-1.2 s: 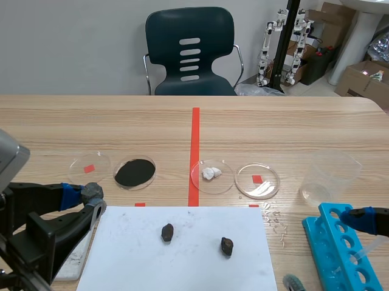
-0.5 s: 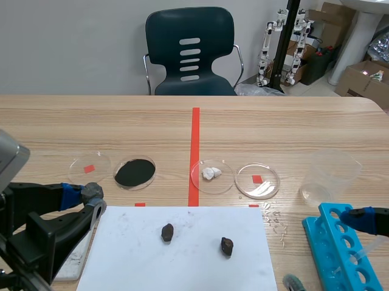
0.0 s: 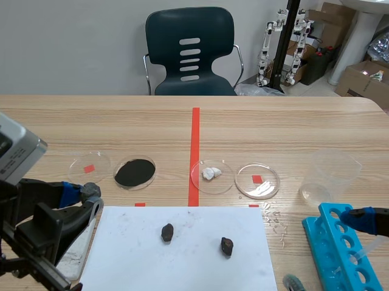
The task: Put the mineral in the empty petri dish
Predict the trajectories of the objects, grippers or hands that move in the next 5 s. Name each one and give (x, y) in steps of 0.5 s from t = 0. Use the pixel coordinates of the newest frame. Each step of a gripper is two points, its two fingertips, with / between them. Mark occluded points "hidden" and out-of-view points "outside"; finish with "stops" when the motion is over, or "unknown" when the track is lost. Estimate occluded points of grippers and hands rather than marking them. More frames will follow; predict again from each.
grey mineral stone: (91, 192) hidden hidden hidden hidden hidden hidden (91, 166) stops
robot's left gripper: (85, 199)/(94, 205) (85, 177)/(93, 179) (80, 160)/(88, 159) (84, 156)/(91, 155) (79, 160)/(87, 159) (85, 160)/(93, 159) (82, 167)/(91, 166) (66, 170)/(107, 162) (56, 161)/(101, 154) stops

